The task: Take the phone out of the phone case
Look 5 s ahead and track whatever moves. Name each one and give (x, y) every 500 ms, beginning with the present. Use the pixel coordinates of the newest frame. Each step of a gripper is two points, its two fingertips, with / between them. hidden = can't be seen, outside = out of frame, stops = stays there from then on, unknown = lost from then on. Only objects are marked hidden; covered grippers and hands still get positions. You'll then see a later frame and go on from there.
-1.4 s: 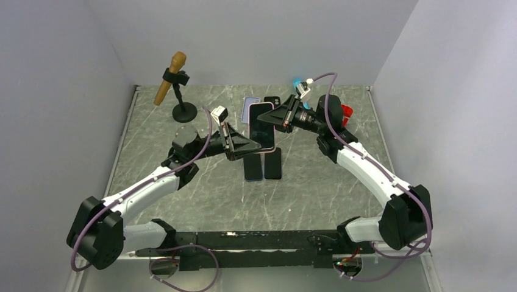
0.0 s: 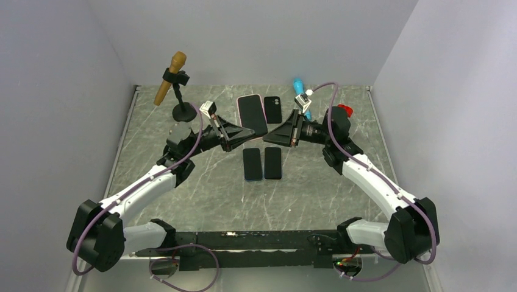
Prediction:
black phone: (252, 116) (246, 112) (230, 111) (225, 116) (216, 117) (196, 130) (190, 146) (193, 151) (215, 162) (229, 166) (231, 164)
pink phone case: (252, 116) (246, 112) (230, 112) (223, 118) (225, 125) (231, 114) (233, 110) (230, 112) stops
robot's left gripper: (254, 132)/(254, 132) (252, 130)/(252, 129) (242, 129)/(242, 129) (238, 130)/(238, 130) (237, 131)/(237, 131) (209, 153)/(210, 153) (200, 173)/(200, 173) (201, 177)/(201, 177) (221, 187)/(221, 187) (231, 185)/(231, 185) (231, 179)/(231, 179)
robot's right gripper: (263, 136)/(264, 138) (259, 133)/(259, 134) (244, 126)/(244, 127) (233, 127)/(233, 128) (237, 135)/(239, 135) (241, 118)/(243, 120) (241, 119)/(243, 121) (226, 121)/(239, 130) (260, 116)/(279, 120) (278, 158)/(292, 160) (283, 159)/(298, 159)

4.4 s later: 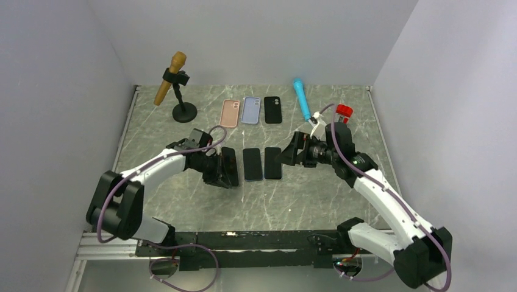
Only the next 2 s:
robot's left gripper: (230, 186)/(230, 186) (231, 178)/(232, 178) (229, 181)/(231, 180) (216, 173)/(227, 172) (197, 130)/(210, 130)
robot's right gripper: (276, 158)/(291, 160) (282, 159)/(297, 159) (285, 162)/(300, 163) (287, 151)/(304, 154) (311, 126)/(334, 131)

